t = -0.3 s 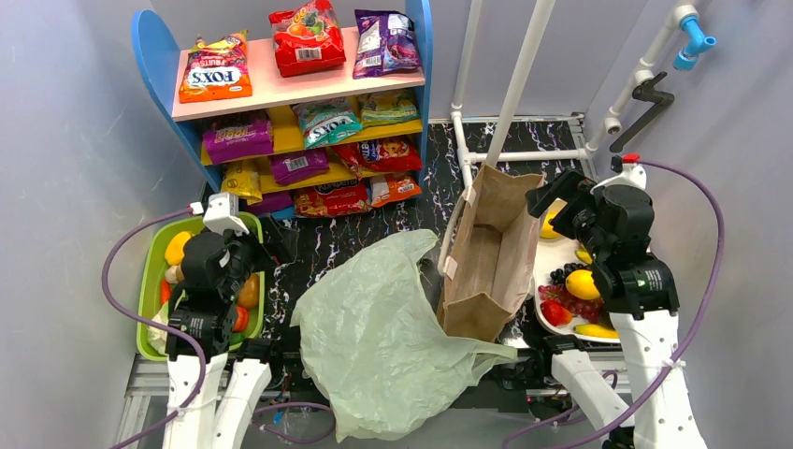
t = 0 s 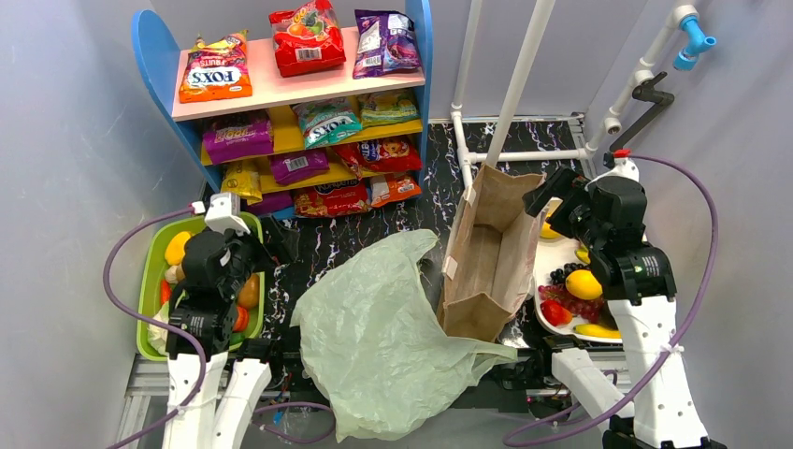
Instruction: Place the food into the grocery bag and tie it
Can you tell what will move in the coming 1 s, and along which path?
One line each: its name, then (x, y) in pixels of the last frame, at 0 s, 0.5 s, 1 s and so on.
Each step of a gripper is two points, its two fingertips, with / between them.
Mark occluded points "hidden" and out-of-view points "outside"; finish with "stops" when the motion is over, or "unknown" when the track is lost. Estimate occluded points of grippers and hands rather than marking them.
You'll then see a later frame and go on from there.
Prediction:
robot's left gripper: (259, 238)/(297, 231) (296, 233)/(329, 237) (382, 229)/(413, 246)
robot's right gripper: (527, 195)/(560, 212) (517, 205)/(549, 221) (518, 219)/(544, 231)

